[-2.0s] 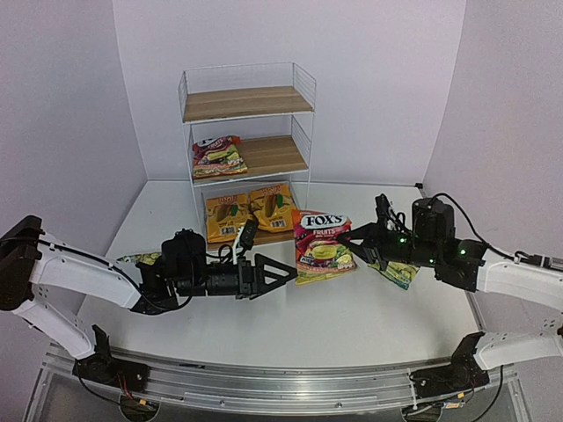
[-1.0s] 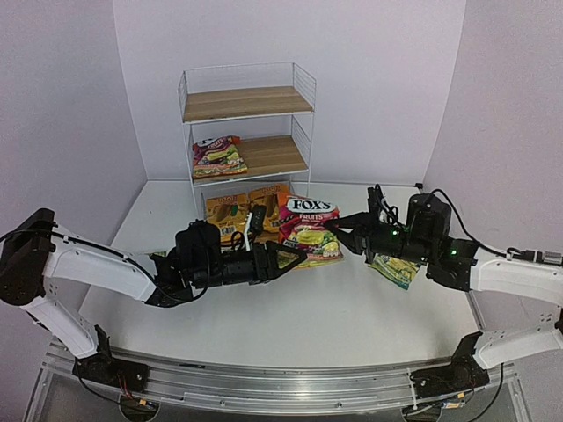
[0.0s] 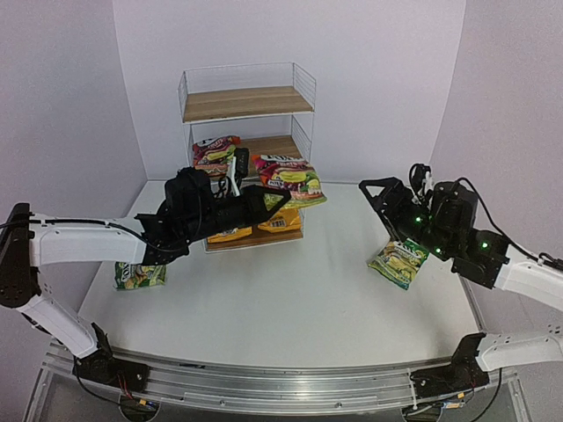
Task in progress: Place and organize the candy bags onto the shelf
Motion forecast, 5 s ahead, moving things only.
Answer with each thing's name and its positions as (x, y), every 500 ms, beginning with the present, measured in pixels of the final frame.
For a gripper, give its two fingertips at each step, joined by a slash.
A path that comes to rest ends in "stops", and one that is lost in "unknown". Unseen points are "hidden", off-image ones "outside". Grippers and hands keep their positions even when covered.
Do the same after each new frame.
red Fox's Fruits candy bag: (289, 182) (291, 161) (283, 167) (285, 154) (282, 152) (280, 151) (279, 153) (278, 154) (276, 153) (273, 152) (272, 150)
robot's left gripper: (286, 196)/(288, 195) (288, 173)/(291, 172) (281, 180)/(285, 179) (284, 164)/(287, 163) (275, 163)/(279, 162) (278, 160)/(282, 159) (274, 162)/(282, 159) (268, 167)/(282, 161) (262, 175)/(272, 169) (264, 171)/(265, 171) (265, 166)/(265, 165)
robot's right gripper: (362, 184)/(376, 207) (376, 191)/(399, 207) (385, 191)/(412, 204) (385, 192)/(413, 203) (387, 192)/(416, 202) (387, 191)/(417, 201) (387, 191)/(417, 201) (387, 191)/(416, 201) (384, 193)/(413, 203) (381, 195)/(411, 204) (378, 197)/(407, 206)

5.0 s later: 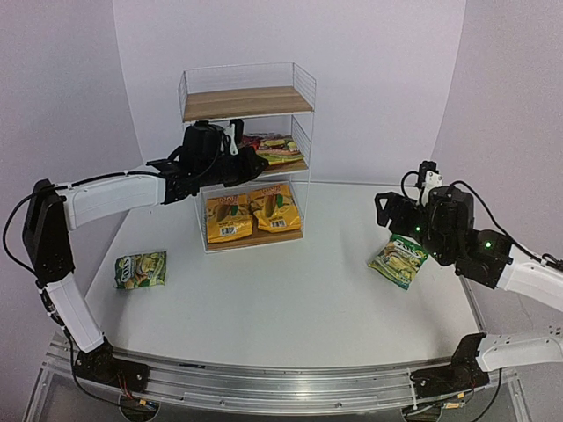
green Fox's candy bag: (399, 261) (399, 261) (399, 261) (399, 261) (399, 261) (399, 261) (399, 261) (398, 260) (392, 257) (374, 245) (348, 230)
robot's left gripper: (266, 165)/(267, 165) (268, 169)/(268, 169) (251, 167)/(251, 166) (257, 164)/(258, 164) (254, 165)/(262, 162) (229, 181)/(253, 170) (215, 239)/(242, 231) (206, 271)/(233, 261) (215, 269)/(240, 259) (239, 262)/(260, 253) (292, 236)/(306, 230)
robot's right gripper: (378, 197)/(407, 206) (375, 198)/(404, 206) (368, 197)/(398, 205) (367, 197)/(396, 205) (366, 197)/(395, 205) (363, 197)/(397, 206) (378, 202)/(411, 213) (412, 250)/(434, 268) (408, 254)/(416, 263) (397, 244)/(399, 246) (358, 216)/(360, 218)

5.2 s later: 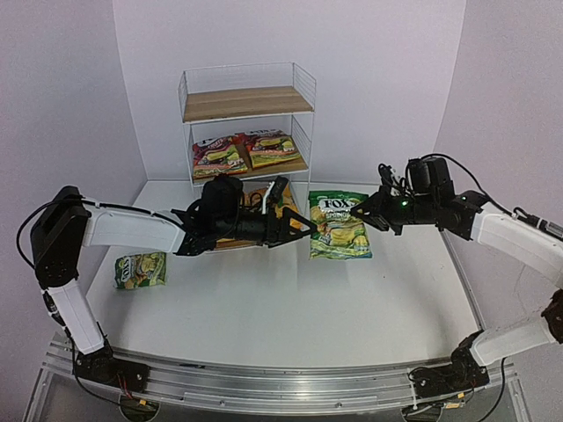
green Fox's candy bag: (340, 225) (336, 217) (329, 210) (307, 160) (276, 76) (270, 91) (274, 88) (277, 92) (262, 92) stops
robot's left gripper: (301, 233)/(314, 228) (313, 229)/(321, 226) (320, 226)/(321, 225) (310, 151)/(312, 150) (270, 80)/(272, 79) (261, 91)/(262, 90) (265, 86)/(267, 85) (261, 89)/(269, 81) (233, 90)/(257, 74) (223, 91)/(251, 77) (242, 91)/(267, 77)
robot's right gripper: (354, 212)/(356, 213) (349, 206)/(351, 208) (344, 192)/(355, 203) (380, 175)/(402, 194) (378, 182)/(403, 200) (379, 183)/(404, 201) (379, 184)/(404, 202) (379, 186)/(404, 204) (379, 187)/(404, 206) (379, 189)/(403, 208) (379, 194)/(403, 214)

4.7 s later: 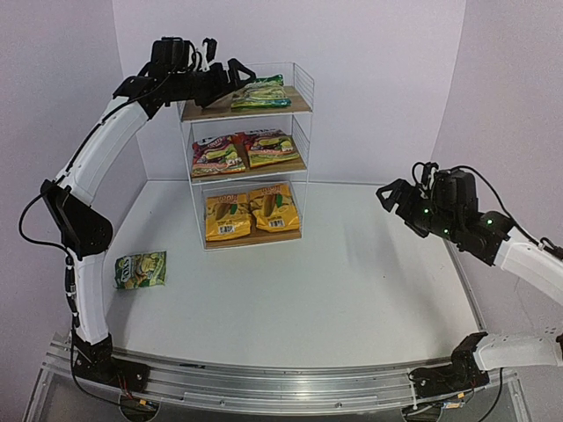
green Fox's candy bag: (261, 92) (261, 92) (267, 92) (272, 91) stops
robot's left gripper: (228, 91)/(255, 77) (248, 90)/(272, 76) (261, 87)/(281, 73) (266, 83)/(284, 71) (270, 80)/(287, 69) (265, 80)/(284, 68) (273, 80)/(296, 69) (277, 223)/(305, 227) (159, 290)/(188, 266) (132, 295)/(142, 267) (134, 293)/(137, 268)
robot's right gripper: (379, 192)/(403, 211) (382, 193)/(405, 213) (388, 196)/(411, 217) (392, 199)/(415, 219) (399, 201)/(422, 223) (399, 204)/(422, 225) (390, 212)/(415, 231) (392, 212)/(418, 229) (391, 216)/(418, 232) (381, 226)/(409, 239) (375, 221)/(404, 232)

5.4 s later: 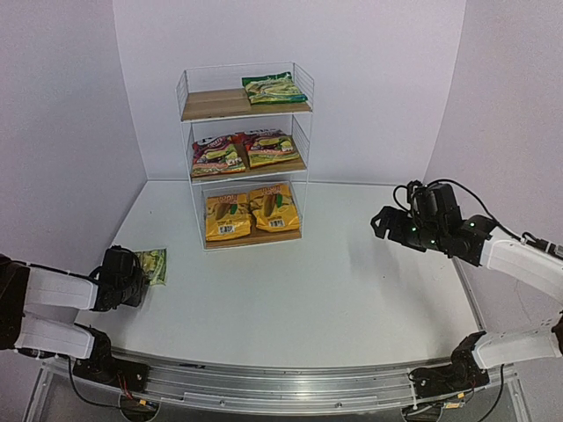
green Fox's candy bag: (142, 267) (185, 265) (230, 249) (243, 230) (246, 222) (248, 215) (255, 164) (237, 102) (227, 94) (220, 91) (223, 95)
robot's left gripper: (137, 280)/(137, 279) (168, 258)/(169, 256) (217, 245)/(218, 244) (221, 224)/(221, 224) (224, 218)/(224, 218) (224, 209)/(224, 204) (180, 197)/(198, 182) (156, 212)/(180, 195) (159, 219)/(183, 204) (163, 222)/(187, 207) (166, 230)/(190, 216)
robot's right gripper: (373, 221)/(402, 232) (362, 230)/(387, 239) (304, 254)/(322, 268) (275, 247)/(284, 259) (269, 241)/(272, 246) (270, 233)/(270, 233) (276, 176)/(277, 177) (250, 109)/(252, 110) (237, 102)/(239, 102) (230, 103)/(232, 103) (235, 92)/(241, 94)

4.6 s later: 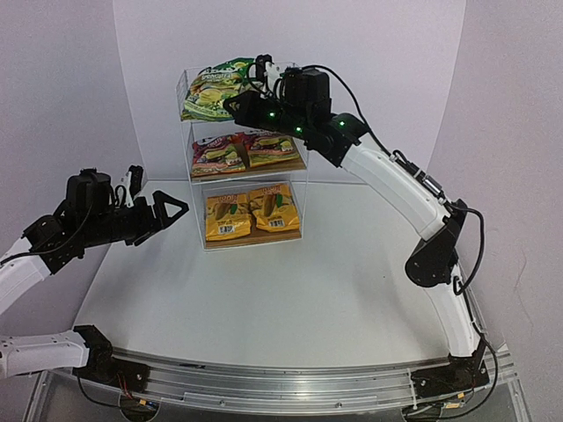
green Fox's candy bag: (218, 91) (225, 96) (228, 97) (230, 98) (230, 98) (227, 98) (220, 101) (215, 104) (229, 98) (229, 97) (214, 105)
robot's left gripper: (163, 223)/(187, 208) (166, 231)/(190, 217) (168, 234)/(193, 220) (169, 235)/(193, 222) (168, 235)/(192, 222) (167, 235)/(191, 221) (167, 237)/(191, 224) (172, 236)/(195, 223) (176, 237)/(199, 224) (179, 239)/(202, 227) (183, 241)/(206, 229)
robot's right gripper: (229, 103)/(231, 104) (238, 89)/(244, 91) (242, 89)/(263, 96) (247, 79)/(272, 88) (242, 95)/(264, 103) (239, 107)/(254, 111) (242, 107)/(243, 107) (234, 118)/(234, 118) (252, 106)/(253, 106) (247, 105)/(247, 105) (236, 119)/(236, 119)

